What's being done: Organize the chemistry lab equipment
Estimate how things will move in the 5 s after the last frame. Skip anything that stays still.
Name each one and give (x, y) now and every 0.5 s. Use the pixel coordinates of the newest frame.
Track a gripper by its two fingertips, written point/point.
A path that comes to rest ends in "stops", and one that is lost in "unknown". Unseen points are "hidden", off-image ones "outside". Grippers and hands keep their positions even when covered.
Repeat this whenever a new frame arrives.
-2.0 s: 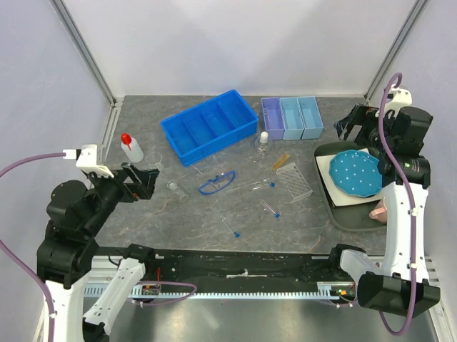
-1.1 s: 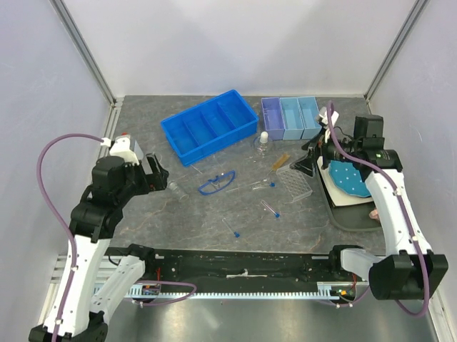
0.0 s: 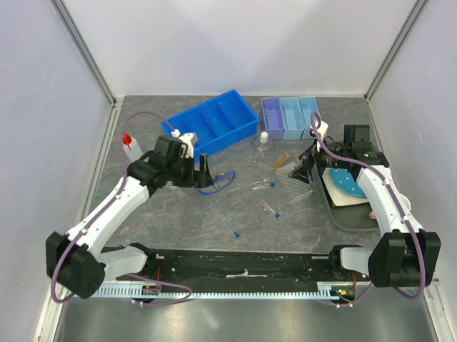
blue safety glasses: (217, 183) (217, 183) (217, 183) (217, 183) (217, 183) (218, 185) (219, 183) (226, 170) (185, 125) (182, 133) (182, 136)
robot's left gripper: (193, 181)/(212, 182) (208, 172)/(226, 179) (213, 172)/(227, 181) (214, 175)/(224, 183) (212, 178)/(220, 185) (216, 180)/(220, 184) (215, 179)/(216, 180) (222, 164)/(223, 165) (177, 123)/(177, 123) (173, 129)/(173, 129) (174, 132)/(175, 132)
robot's right gripper: (289, 174)/(299, 158) (289, 175)/(298, 159) (289, 176)/(298, 160) (289, 178)/(297, 163) (288, 179)/(297, 163) (288, 180)/(297, 165) stops

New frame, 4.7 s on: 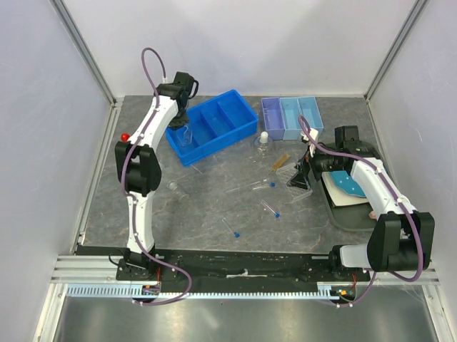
robot's left gripper: (174, 129)/(174, 129) (172, 134)/(177, 133) (170, 127)/(181, 125) (162, 144)/(184, 141) (159, 166)/(181, 167) (154, 176)/(177, 174) (163, 202)/(181, 189) (168, 203)/(182, 191) (172, 198)/(183, 188) (174, 196)/(183, 188) (179, 196)/(189, 190)
robot's right gripper: (287, 183)/(295, 167) (287, 183)/(295, 168) (287, 184)/(295, 168) (292, 182)/(298, 162) (280, 169)/(291, 151) (262, 151)/(279, 139) (254, 158)/(269, 147) (252, 160)/(266, 149) (251, 161)/(265, 149) (250, 161)/(263, 150) (247, 166)/(259, 154)

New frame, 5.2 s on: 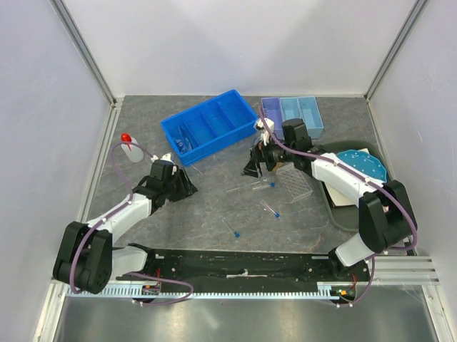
small clear glass bottle: (186, 188) (206, 180) (208, 184) (209, 185) (209, 186) (211, 198) (207, 197) (204, 198) (201, 199) (204, 194) (210, 188)
clear glass stopper: hidden (210, 173) (209, 176) (208, 177) (208, 177) (204, 171) (213, 165) (225, 165) stops
robot's left gripper: (186, 194)/(196, 190) (206, 183)/(214, 185) (213, 184)/(221, 188) (213, 184)/(220, 189) (207, 182)/(221, 190) (197, 181)/(214, 187) (191, 186)/(209, 188) (193, 203)/(210, 190) (193, 210)/(209, 197) (196, 203)/(207, 198) (209, 183)/(219, 187)
robot's right gripper: (241, 173)/(252, 161) (214, 176)/(223, 170) (206, 177)/(217, 173) (208, 180)/(213, 178) (206, 177)/(211, 175) (205, 169)/(210, 166) (214, 162)/(220, 159) (226, 162)/(232, 159) stops

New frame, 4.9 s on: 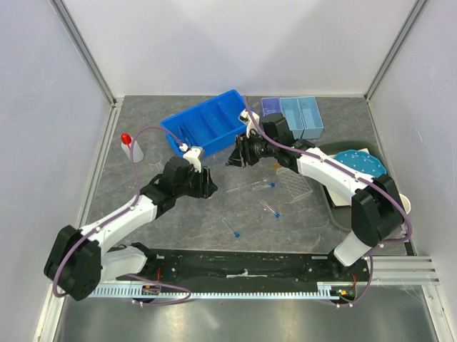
small clear glass bottle: (209, 187) (217, 189) (220, 189) (221, 189) (221, 188) (222, 187) (222, 185) (222, 185) (222, 182) (220, 180) (219, 179)
clear glass stopper: (227, 164) (221, 170) (220, 179) (219, 179) (218, 178) (220, 180) (219, 181) (219, 181) (218, 180) stops
robot's left gripper: (206, 185)/(216, 187) (222, 185)/(228, 194) (225, 187)/(229, 198) (226, 186)/(230, 196) (224, 186)/(230, 195) (226, 184)/(231, 193) (226, 181)/(231, 190) (226, 180)/(231, 190) (225, 177)/(231, 187) (223, 174)/(229, 184) (222, 175)/(228, 185)
robot's right gripper: (227, 162)/(233, 159) (222, 169)/(227, 165) (218, 180)/(222, 174) (217, 180)/(221, 174) (216, 179)/(221, 173) (217, 181)/(222, 175) (217, 181)/(222, 175) (217, 182)/(221, 175) (216, 181)/(224, 169) (214, 177)/(222, 164) (214, 179)/(223, 164)

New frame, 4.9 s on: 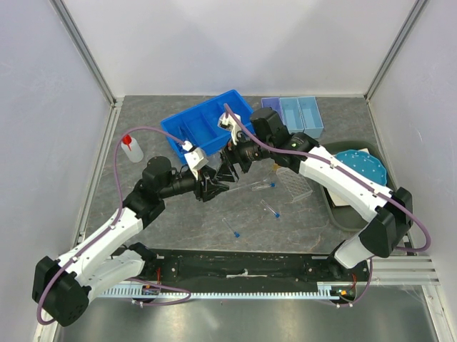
small clear glass bottle: (219, 180) (219, 179) (218, 176) (217, 173) (217, 171) (216, 170) (216, 170) (216, 171) (215, 173) (215, 175) (215, 178)
clear glass stopper: (217, 177) (216, 177) (215, 174) (214, 168) (217, 152) (220, 148) (222, 150) (218, 159) (214, 174) stops
robot's left gripper: (222, 174)/(228, 185) (221, 173)/(227, 184) (221, 171)/(227, 182) (220, 169)/(227, 180) (219, 164)/(226, 175) (219, 166)/(226, 177) (218, 166)/(226, 177) (218, 167)/(225, 177) (217, 168)/(225, 179) stops
robot's right gripper: (214, 179)/(223, 164) (214, 178)/(223, 163) (214, 174)/(223, 159) (215, 170)/(225, 157) (213, 152)/(221, 140) (217, 152)/(218, 151) (218, 148)/(222, 143) (215, 160)/(223, 146) (212, 174)/(219, 159) (211, 176)/(219, 161) (210, 178)/(217, 165)

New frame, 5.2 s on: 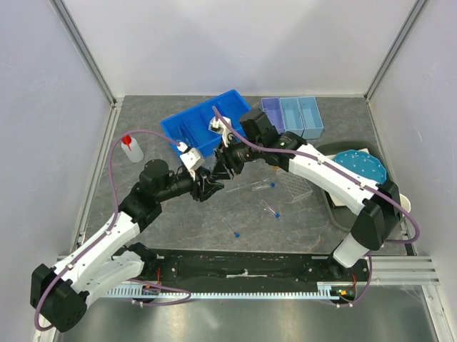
robot's left gripper: (216, 173)/(223, 183) (215, 179)/(223, 187) (212, 179)/(221, 186) (209, 180)/(218, 186) (207, 178)/(220, 187) (201, 168)/(219, 181) (193, 175)/(213, 183) (188, 184)/(208, 189) (189, 186)/(209, 190) (199, 179)/(220, 181) (211, 184)/(231, 188)
robot's right gripper: (211, 178)/(214, 171) (210, 183)/(214, 176) (211, 181)/(215, 175) (209, 182)/(213, 176) (206, 181)/(210, 175) (205, 183)/(209, 176) (210, 187)/(213, 179) (217, 198)/(220, 185) (224, 199)/(227, 178) (255, 174)/(259, 152) (268, 179)/(273, 160)

